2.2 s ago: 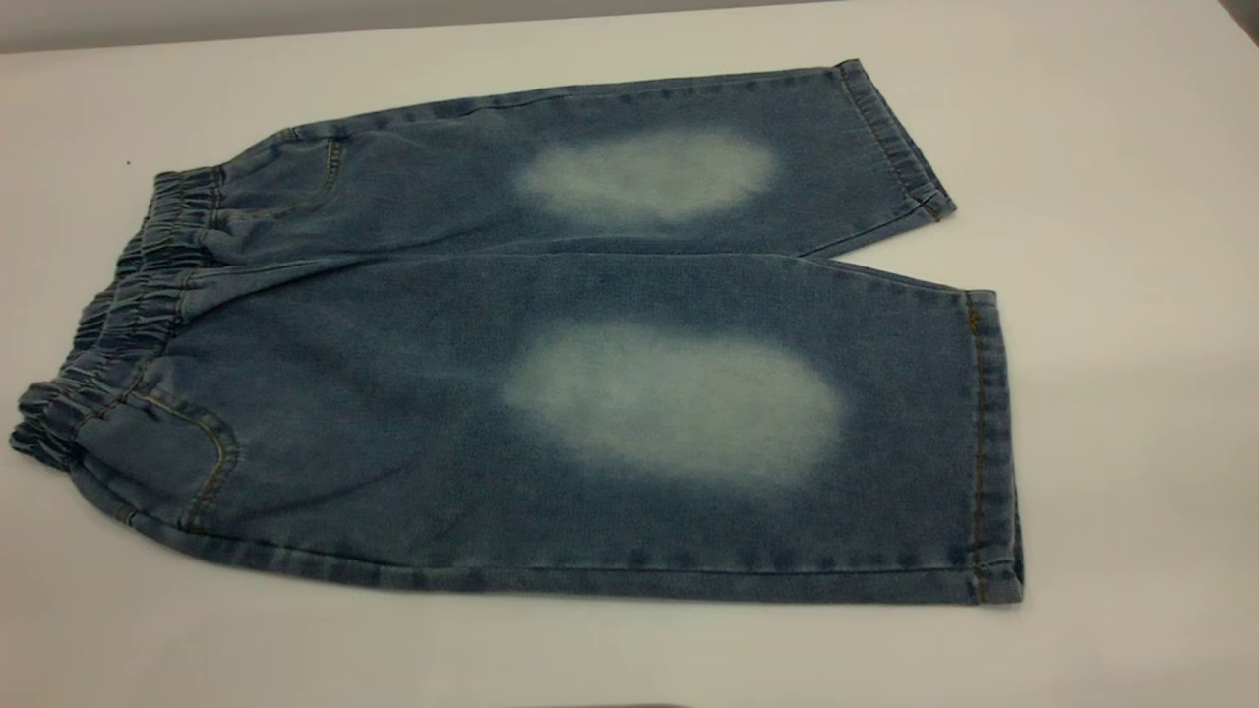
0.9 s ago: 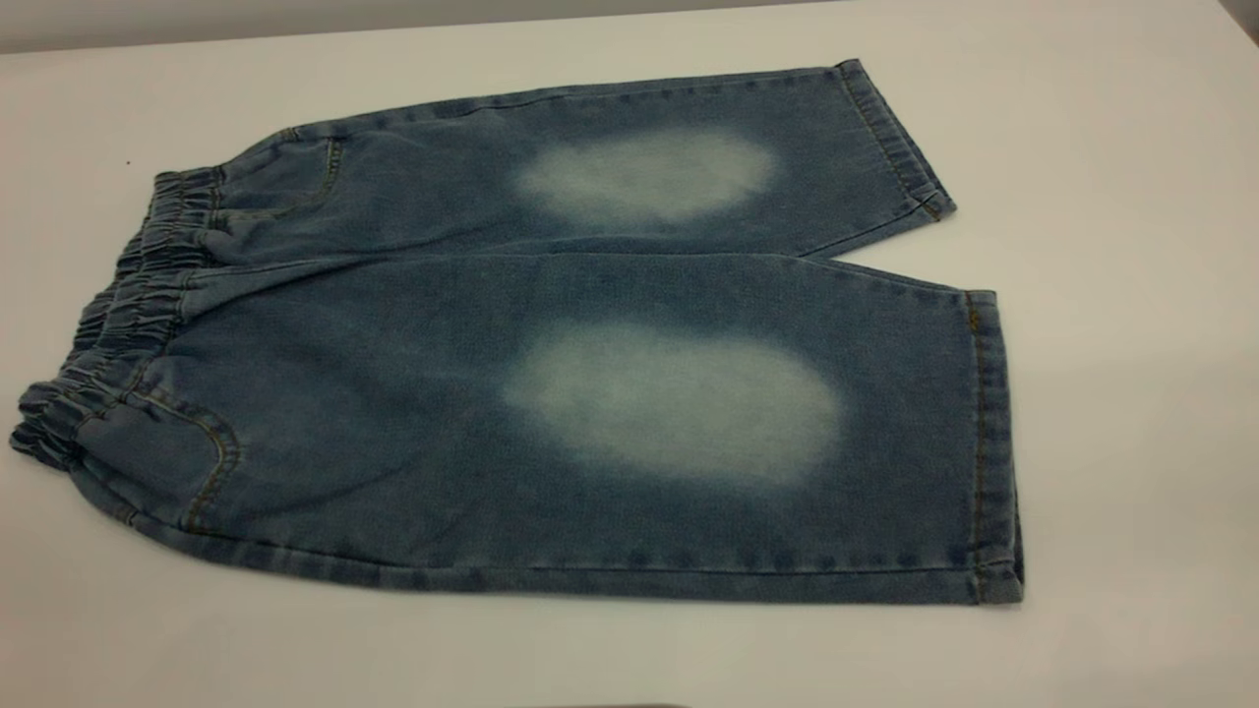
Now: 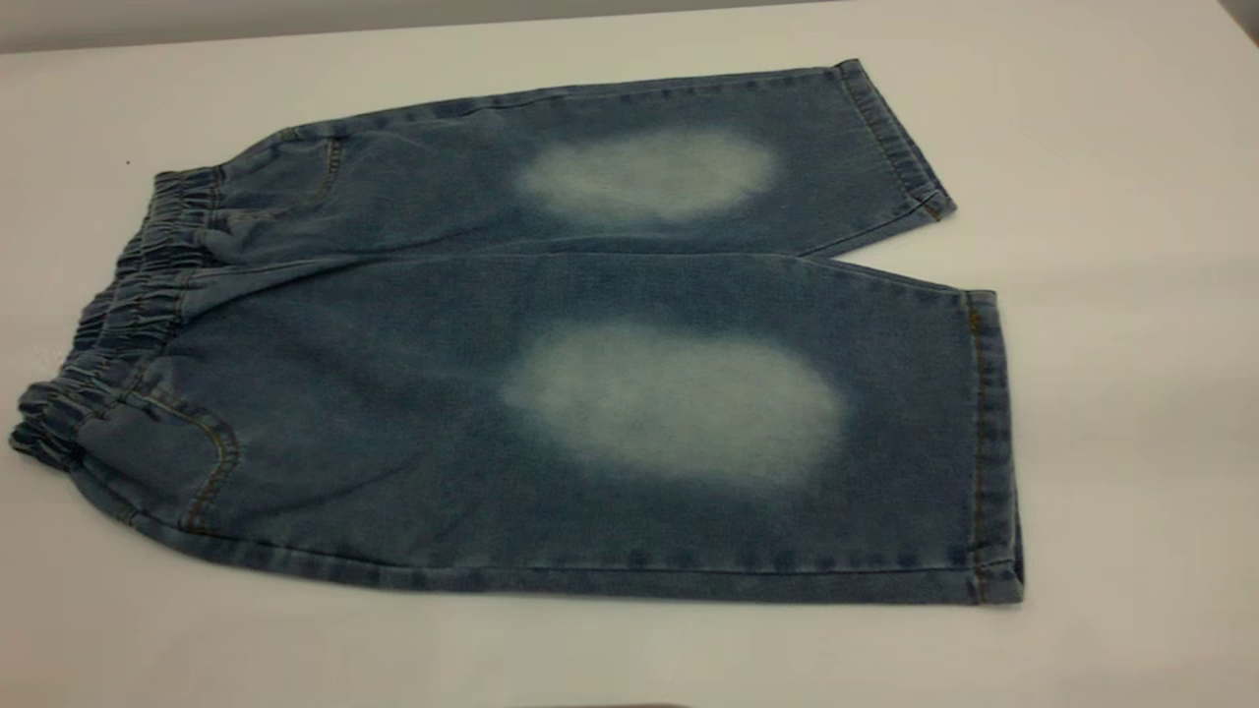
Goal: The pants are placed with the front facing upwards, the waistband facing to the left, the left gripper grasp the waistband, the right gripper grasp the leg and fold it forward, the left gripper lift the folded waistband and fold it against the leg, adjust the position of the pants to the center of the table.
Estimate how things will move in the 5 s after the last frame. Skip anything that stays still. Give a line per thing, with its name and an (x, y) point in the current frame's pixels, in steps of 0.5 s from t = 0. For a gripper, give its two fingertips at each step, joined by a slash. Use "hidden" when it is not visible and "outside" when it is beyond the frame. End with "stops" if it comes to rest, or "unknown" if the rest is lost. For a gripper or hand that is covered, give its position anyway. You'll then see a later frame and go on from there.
robot's left gripper: outside outside outside outside/(14, 358) outside/(76, 373) (5, 459)/(102, 418) (56, 455)/(88, 441) (113, 358)/(128, 354) (172, 344)/(188, 341) stops
robot's right gripper: outside outside (1081, 220)/(1152, 248) (1029, 185)/(1096, 217) (1037, 179)/(1106, 209) (1039, 178)/(1108, 207) (1041, 177)/(1110, 206) (961, 299)/(1030, 332) (954, 527)/(1032, 551) (946, 614)/(1023, 643) (896, 559)/(964, 591)

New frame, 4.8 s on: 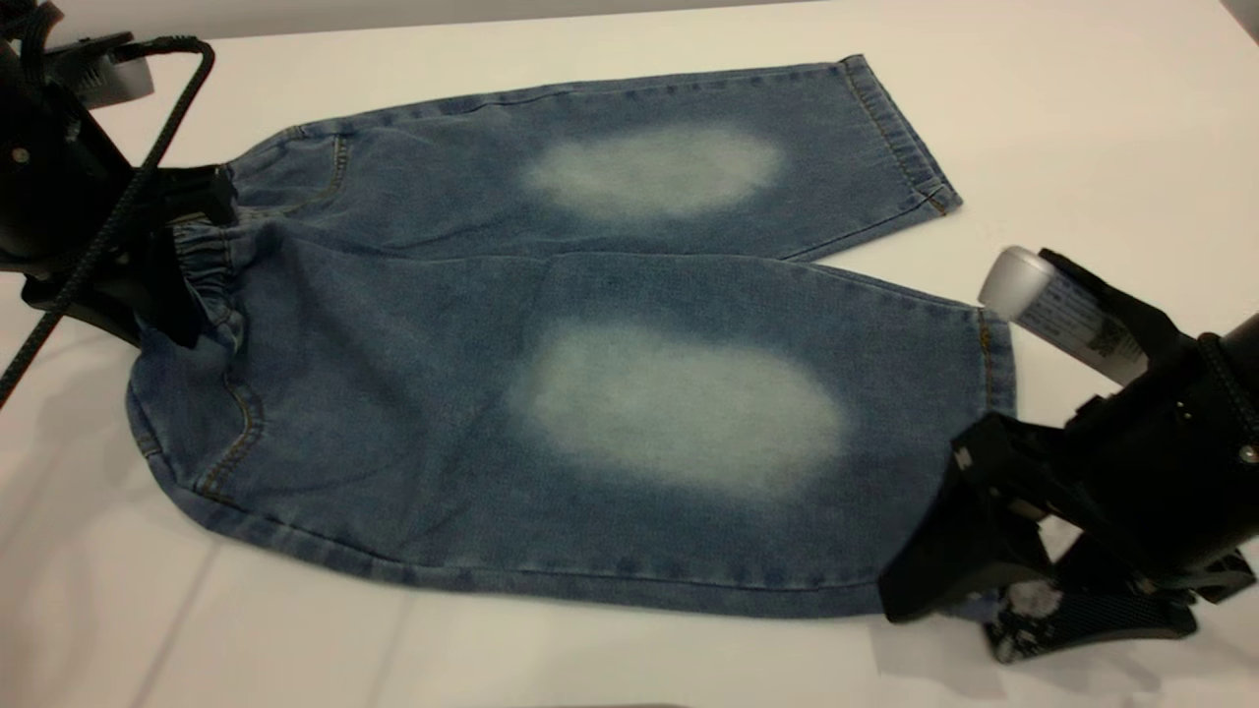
blue denim pants: (565, 350) (565, 342) (566, 334) (616, 296) (649, 252) (637, 188) (615, 157) (587, 145) (561, 134) stops
robot's left gripper: (175, 338)/(190, 335) (175, 338)/(190, 335) (175, 338)/(190, 335) (223, 330)/(238, 328) (279, 316)/(294, 312) (253, 188)/(269, 183) (262, 66)/(274, 54) (281, 81)/(287, 67) (239, 105)/(243, 91) (234, 136)/(239, 120) (222, 125)/(243, 53)
robot's right gripper: (909, 592)/(981, 625) (904, 531)/(947, 549) (924, 527)/(928, 529) (1033, 411)/(1037, 413) (1040, 326)/(1043, 329) outside/(1023, 3) outside outside outside outside/(870, 2) outside/(874, 22)

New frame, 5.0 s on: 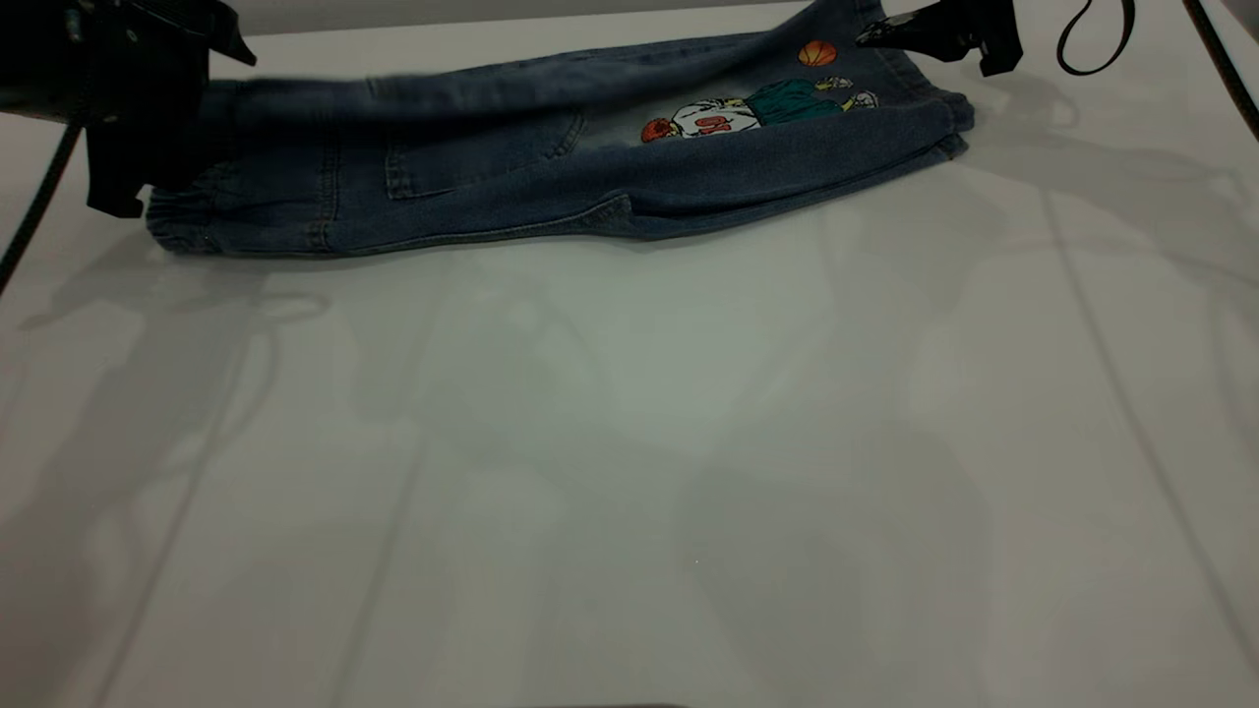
blue denim pants: (561, 142) (557, 134) (557, 134) (557, 134) (557, 134) (557, 134) (559, 133) (568, 128) (577, 126) (577, 124) (531, 136)
robot's left gripper: (222, 125)/(243, 53) (100, 99)/(168, 41) outside/(45, 96) outside/(14, 248) outside/(61, 206) (54, 253)/(108, 188) (123, 282)/(164, 210) (185, 266)/(221, 198) (210, 261)/(218, 245) (192, 214)/(196, 207) (91, 11)/(97, 5)
robot's right gripper: outside/(874, 22) outside/(847, 27) outside/(847, 33) outside/(831, 44) (792, 0)/(823, 58) (792, 0)/(823, 58) (792, 0)/(822, 58) (791, 1)/(822, 58) outside/(817, 57) outside/(724, 58) (488, 49)/(545, 83)

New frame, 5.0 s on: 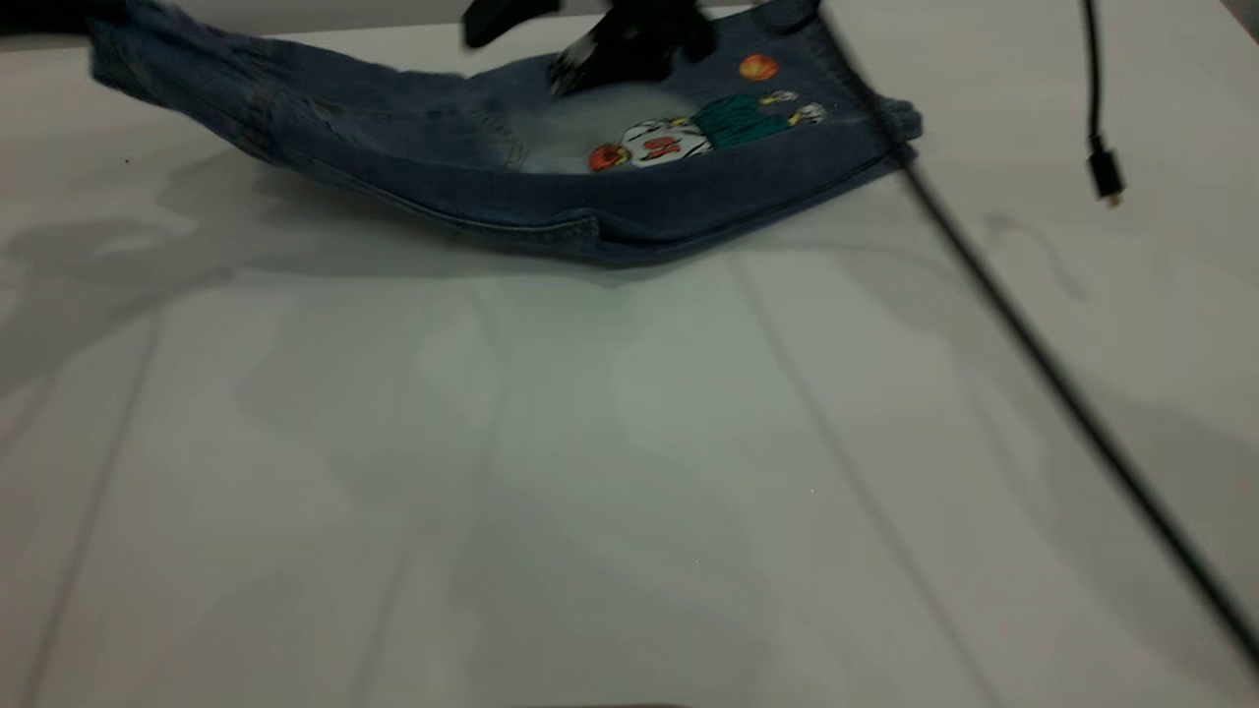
blue denim pants: (535, 134) (486, 158) (486, 162) (512, 167) (549, 174) (562, 189) (563, 191) (563, 191) (564, 192) (579, 212) (600, 238)
robot's left gripper: (98, 26)/(104, 19) outside outside outside outside (676, 72)/(715, 60) outside outside outside outside outside
robot's right gripper: (501, 32)/(557, 67) (396, 190)/(458, 215) (498, 175)/(553, 197) (594, 34)/(647, 57) outside outside outside (536, 20)/(601, 4) (592, 187)/(647, 150) (634, 262)/(697, 232) (588, 281)/(661, 291)

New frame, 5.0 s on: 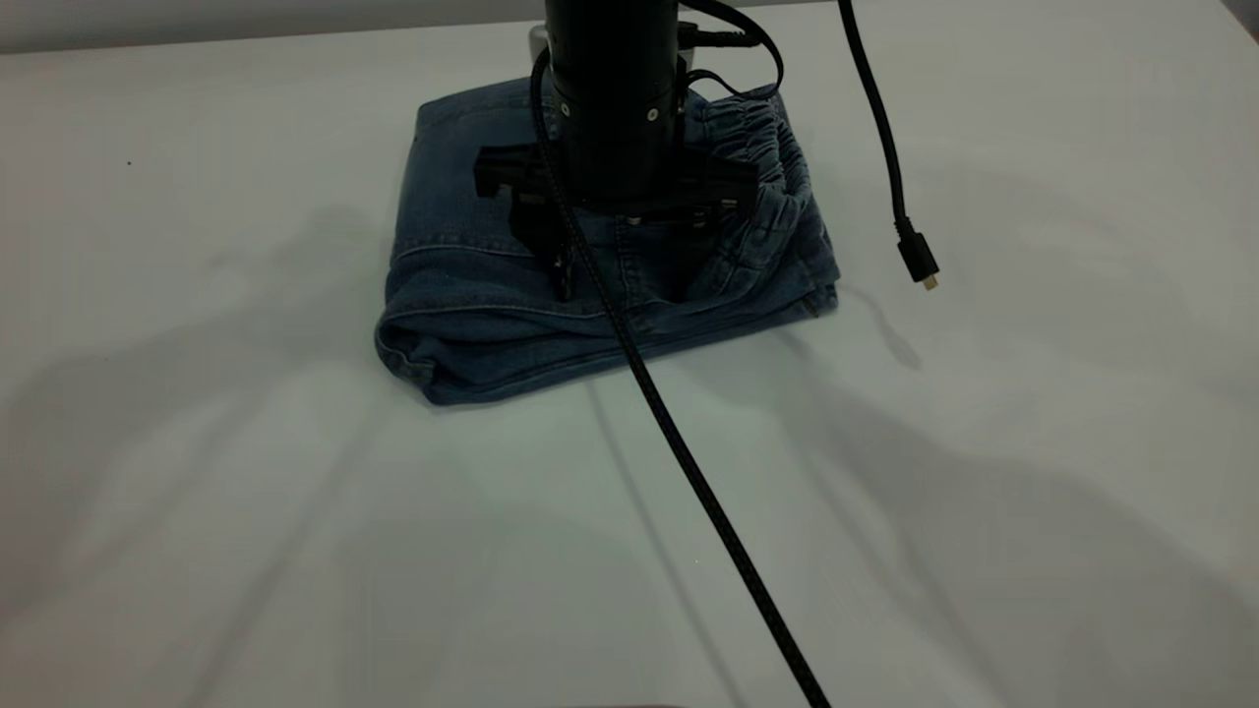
robot's right gripper: (589, 282)/(663, 289) (554, 192)/(625, 213) outside outside outside outside outside outside outside stops

